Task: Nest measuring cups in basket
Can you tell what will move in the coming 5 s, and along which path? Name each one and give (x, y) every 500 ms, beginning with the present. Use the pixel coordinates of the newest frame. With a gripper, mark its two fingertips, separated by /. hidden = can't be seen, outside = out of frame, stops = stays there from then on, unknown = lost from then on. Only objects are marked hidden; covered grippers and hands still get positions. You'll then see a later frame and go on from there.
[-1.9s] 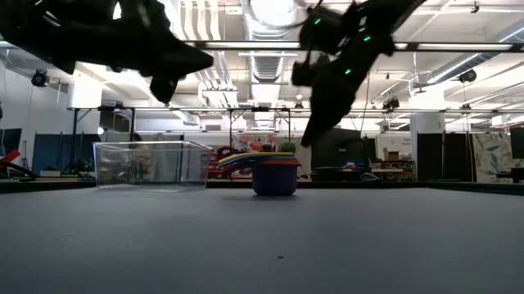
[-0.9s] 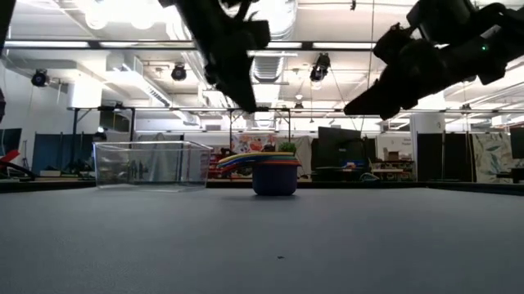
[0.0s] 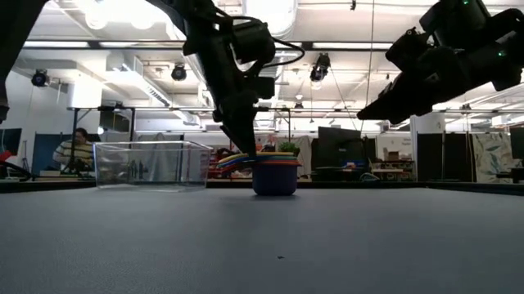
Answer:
stack of colorful measuring cups: (269, 174) (270, 173) (274, 172) (278, 170) (284, 174) stops
yellow measuring cup: (260, 158) (262, 157) (266, 156) (269, 155) (276, 156) stops
robot's left gripper: (248, 155)/(253, 156) (242, 165)/(247, 168) (248, 174)/(251, 177) (255, 158)/(258, 159) (264, 147)/(265, 147) (261, 147)/(259, 150) (264, 152)/(256, 159) (270, 163)/(258, 172) (271, 173)/(257, 183) (266, 177)/(255, 184) (254, 181)/(249, 183)
robot's right gripper: (360, 117)/(360, 117) (358, 121)/(358, 121) (358, 121)/(358, 121) (359, 121)/(359, 121) (359, 122)/(359, 122) (358, 121)/(358, 121) (359, 122)/(359, 122) (359, 124)/(359, 124) (360, 125)/(360, 125) (358, 134)/(358, 134) (348, 124)/(348, 124)

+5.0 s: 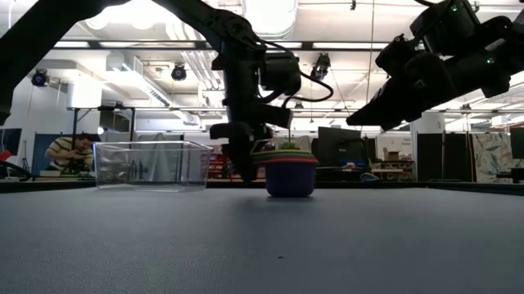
stack of colorful measuring cups: (286, 173) (285, 170) (273, 162) (264, 163) (256, 164) (267, 162) (270, 162) (277, 160) (283, 160) (291, 160) (304, 163)
yellow measuring cup: (278, 154) (279, 151) (274, 142) (264, 165) (253, 187) stops
robot's left gripper: (254, 181)/(249, 183) (251, 173)/(248, 175) (251, 152)/(248, 152) (235, 159)/(233, 159) (234, 162)/(233, 162) (250, 157)/(249, 157) (254, 155)/(254, 155) (267, 149)/(266, 149) (266, 147)/(264, 149) (245, 113)/(241, 111) (236, 109)/(235, 103)
robot's right gripper: (348, 124)/(348, 124) (348, 123)/(348, 123) (348, 121)/(348, 121) (349, 115)/(349, 115) (349, 114)/(349, 114) (330, 118)/(328, 123) (287, 158)/(289, 162) (284, 153)/(283, 159) (287, 166)/(287, 166) (300, 169)/(299, 169) (318, 163)/(316, 164)

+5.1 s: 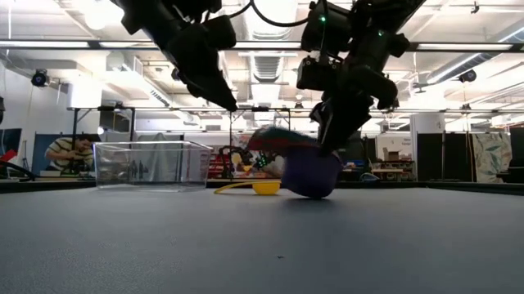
yellow measuring cup: (255, 187) (255, 187) (255, 187) (256, 187) (257, 185) (261, 171) (270, 137) (280, 131) (290, 126) (292, 132) (292, 142)
robot's left gripper: (236, 110)/(234, 104) (243, 123)/(243, 119) (256, 159)/(257, 159) (246, 176)/(245, 181) (241, 189)/(240, 193) (245, 169)/(245, 169) (259, 126)/(259, 126) (270, 112)/(270, 112) (271, 116)/(271, 116) (275, 121)/(275, 121) (275, 140)/(275, 140)
robot's right gripper: (318, 162)/(314, 164) (325, 141)/(318, 145) (359, 51)/(348, 63) (385, 51)/(371, 63) (384, 54)/(370, 66) (383, 53)/(370, 65) (383, 52)/(370, 64) (386, 40)/(373, 53) stops

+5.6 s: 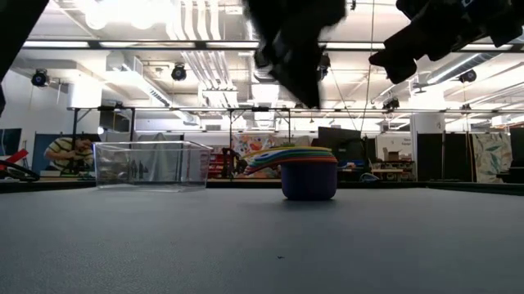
robot's left gripper: (304, 109)/(311, 111) (314, 97)/(322, 94) (260, 124)/(268, 120) (250, 149)/(257, 147) (243, 155)/(250, 153) (243, 157)/(250, 154) (237, 165)/(244, 161) (225, 149)/(231, 145) (255, 113)/(260, 107) (265, 117)/(277, 105) (270, 148)/(292, 135)
robot's right gripper: (387, 45)/(374, 58) (384, 58)/(373, 69) (363, 93)/(351, 100) (328, 136)/(324, 137) (285, 192)/(285, 192) (277, 182)/(277, 181) (272, 175)/(272, 175) (273, 170)/(273, 169) (357, 84)/(356, 84) (409, 15)/(409, 16) (404, 30)/(403, 30)

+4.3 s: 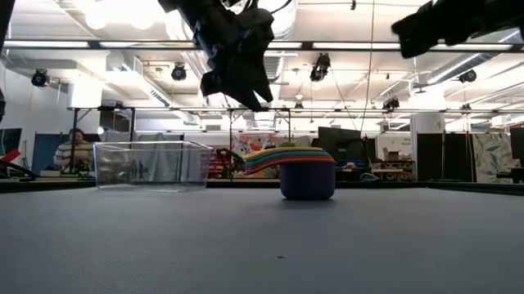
stack of colorful measuring cups: (301, 173) (301, 173) (301, 173) (301, 173) (301, 173) (301, 173) (295, 169) (291, 166) (287, 167) (262, 146) (222, 102)
yellow measuring cup: (292, 153) (292, 153) (292, 153) (292, 153) (292, 153) (291, 153) (287, 149) (284, 144) (281, 147) (256, 128) (216, 86)
robot's left gripper: (260, 110)/(269, 101) (269, 139)/(287, 125) (262, 163)/(285, 155) (257, 181)/(279, 181) (263, 179)/(279, 178) (265, 179)/(273, 179) (262, 170)/(269, 171) (254, 164)/(259, 165) (250, 173)/(256, 174) (233, 155)/(238, 153) (199, 102)/(203, 98)
robot's right gripper: (397, 30)/(397, 30) (407, 23)/(406, 23) (402, 31)/(402, 31) (403, 31)/(402, 31) (403, 31)/(402, 31) (400, 33)/(399, 34) (394, 42)/(394, 43) (394, 43)/(394, 43) (394, 43)/(394, 43) (395, 46)/(395, 47) (392, 43)/(392, 43)

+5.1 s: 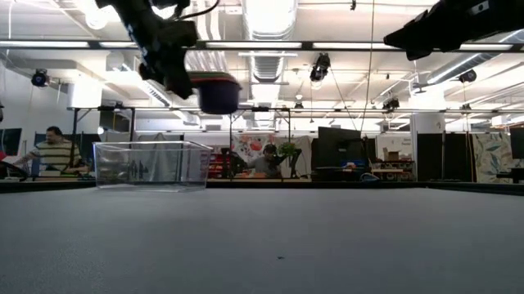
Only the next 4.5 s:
stack of colorful measuring cups: (214, 92) (183, 119) (177, 140) (172, 161) (168, 168) (164, 172) stops
yellow measuring cup: (208, 77) (178, 106) (173, 126) (168, 146) (163, 155) (158, 160) stops
robot's left gripper: (190, 99)/(194, 96) (162, 122)/(164, 120) (149, 151)/(151, 149) (149, 166)/(150, 164) (140, 169)/(142, 168) (138, 154)/(143, 150) (174, 78)/(177, 73) (166, 9)/(166, 9) (147, 12)/(147, 12) (129, 29)/(129, 29)
robot's right gripper: (392, 41)/(391, 41) (390, 35)/(390, 35) (387, 37)/(387, 37) (377, 53)/(377, 53) (372, 55)/(372, 55) (372, 56)/(372, 56) (387, 52)/(387, 52) (406, 37)/(406, 37) (411, 25)/(411, 25) (418, 52)/(418, 52)

